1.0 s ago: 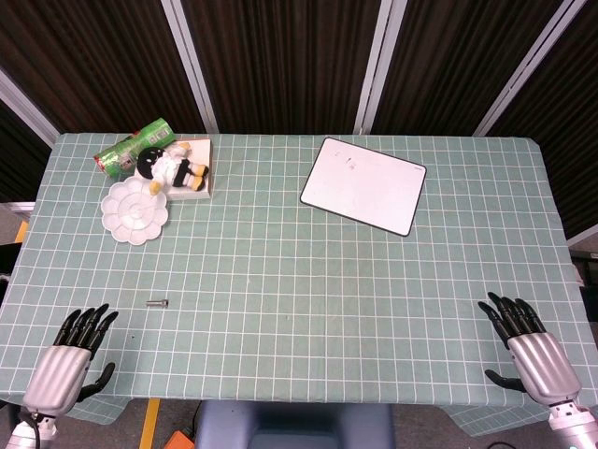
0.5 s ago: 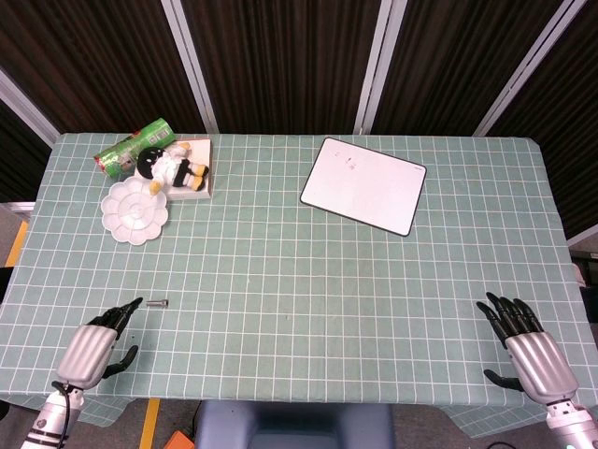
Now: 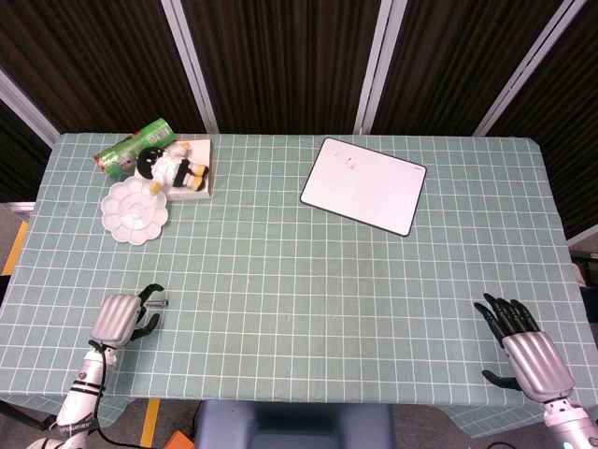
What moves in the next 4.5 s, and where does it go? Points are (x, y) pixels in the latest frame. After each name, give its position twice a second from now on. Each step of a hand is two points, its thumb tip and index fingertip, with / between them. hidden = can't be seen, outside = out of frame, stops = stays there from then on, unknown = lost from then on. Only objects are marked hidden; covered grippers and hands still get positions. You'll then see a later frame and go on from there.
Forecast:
left robot hand: (157, 315)/(163, 289) (152, 311)/(155, 291) (146, 313)/(148, 296) (149, 310)/(151, 297) (150, 307)/(151, 299) (151, 304)/(151, 298) (159, 303)/(158, 295) (154, 308)/(155, 282) (125, 336)/(124, 290) (98, 369)/(96, 316)

